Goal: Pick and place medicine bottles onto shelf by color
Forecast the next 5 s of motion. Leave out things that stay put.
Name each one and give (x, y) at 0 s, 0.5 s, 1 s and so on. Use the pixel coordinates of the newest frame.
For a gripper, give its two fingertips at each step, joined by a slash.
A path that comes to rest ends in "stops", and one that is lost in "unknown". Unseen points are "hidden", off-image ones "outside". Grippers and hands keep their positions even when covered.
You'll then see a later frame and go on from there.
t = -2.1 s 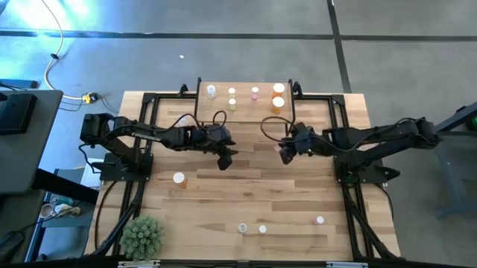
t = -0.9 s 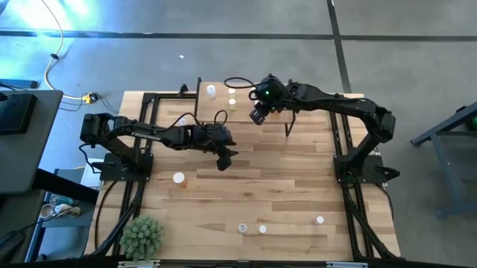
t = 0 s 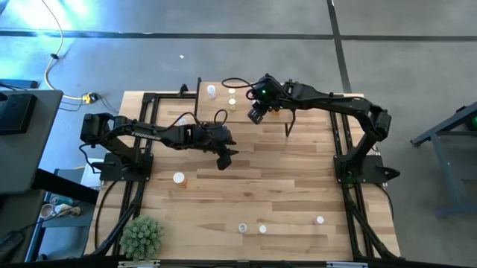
robot's left gripper: (236, 144)/(238, 152) (236, 144)/(238, 152) (236, 144)/(238, 152) (236, 144)/(238, 152) (236, 144)/(238, 151) (237, 143)/(239, 151) (237, 143)/(239, 151) (231, 145)/(233, 153) (220, 159)/(221, 167) (210, 174)/(212, 182) (209, 184)/(209, 194)
robot's right gripper: (253, 106)/(257, 103) (253, 106)/(258, 100) (254, 105)/(260, 98) (255, 103)/(262, 95) (264, 107)/(271, 99) (265, 110)/(272, 103) (266, 109)/(273, 101) (276, 118)/(280, 108) (277, 147)/(280, 137) (276, 161)/(280, 152) (276, 166)/(280, 156)

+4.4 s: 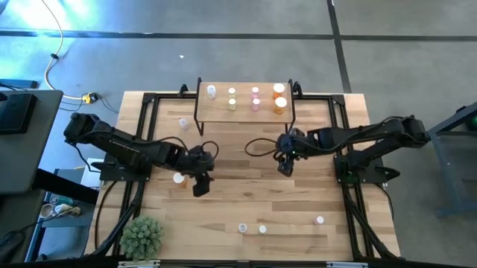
white medicine bottle: (242, 228) (242, 228) (242, 228) (242, 228) (242, 228) (242, 228) (242, 228) (242, 228) (243, 228) (244, 222) (239, 194)
robot's left gripper: (213, 171)/(214, 179) (208, 183)/(208, 192) (227, 197)/(224, 210) (238, 213)/(233, 226) (243, 220)/(239, 233) (244, 221)/(240, 233) (247, 223)/(243, 236) (247, 222)/(244, 234) (246, 226)/(245, 233) (249, 219)/(248, 226) (246, 196)/(247, 204)
robot's right gripper: (276, 160)/(279, 150) (276, 165)/(280, 155) (274, 166)/(278, 157) (272, 167)/(277, 157) (272, 167)/(276, 157) (271, 167)/(275, 157) (271, 167)/(275, 157) (271, 167)/(275, 157) (271, 167)/(275, 157) (270, 167)/(274, 158) (267, 166)/(270, 155)

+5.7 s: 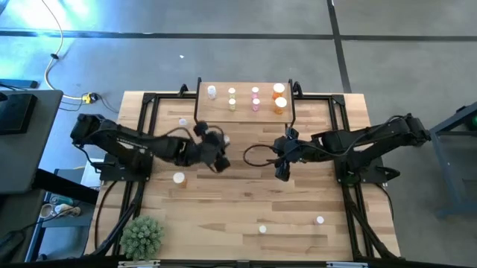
white medicine bottle: (225, 140) (218, 112) (212, 100) (211, 98) (212, 100) stops
robot's left gripper: (226, 135)/(230, 141) (215, 107)/(221, 112) (210, 98)/(216, 101) (211, 98)/(216, 100) (210, 98)/(216, 102) (209, 98)/(217, 102) (210, 94)/(219, 99) (206, 88)/(214, 94) (214, 111)/(219, 120) (224, 134)/(228, 144) (229, 142)/(232, 152)
robot's right gripper: (267, 160)/(270, 149) (268, 152)/(271, 141) (269, 141)/(273, 131) (270, 135)/(274, 125) (270, 134)/(275, 124) (270, 134)/(275, 124) (270, 134)/(275, 124) (270, 134)/(275, 124) (273, 140)/(276, 130) (290, 146)/(294, 137) (304, 166)/(309, 157)

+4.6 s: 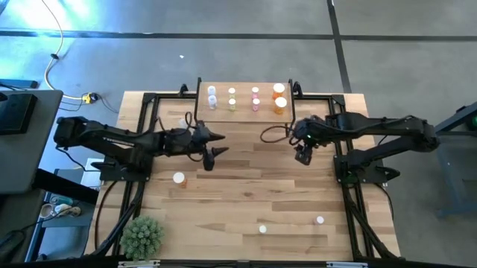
robot's left gripper: (225, 137)/(228, 148) (229, 142)/(232, 152) (230, 147)/(232, 158) (230, 149)/(232, 159) stops
robot's right gripper: (294, 149)/(298, 139) (306, 171)/(310, 162) (316, 198)/(318, 188) (322, 228)/(323, 217) (324, 227)/(326, 214) (321, 229)/(324, 217) (319, 225)/(324, 214) (315, 221)/(321, 211) (316, 219)/(319, 214) (310, 223)/(313, 218) (286, 207)/(289, 202)

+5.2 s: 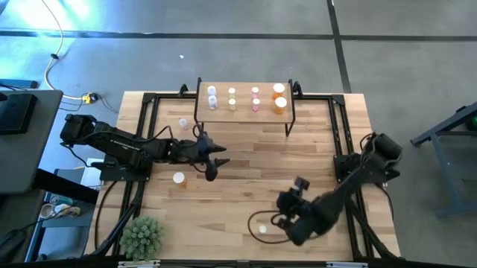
robot's right gripper: (278, 200)/(281, 194) (265, 163)/(267, 157) (259, 115)/(262, 109) (255, 113)/(258, 108) stops

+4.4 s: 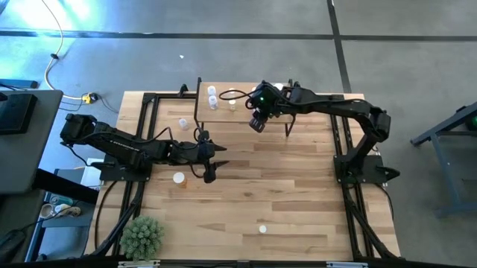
robot's left gripper: (227, 150)/(229, 161) (227, 150)/(229, 161) (227, 150)/(229, 161) (227, 150)/(229, 161) (227, 150)/(229, 161) (227, 150)/(229, 161) (227, 150)/(229, 161) (227, 150)/(230, 161) (228, 150)/(230, 161) (228, 158)/(230, 169) (222, 188)/(220, 200)
robot's right gripper: (254, 115)/(257, 109) (253, 115)/(258, 107) (254, 114)/(259, 106) (256, 109)/(261, 102) (267, 124)/(271, 115) (268, 146)/(271, 137) (271, 164)/(272, 154) (273, 174)/(274, 164) (273, 182)/(275, 171) (270, 188)/(273, 178) (272, 209)/(275, 199)

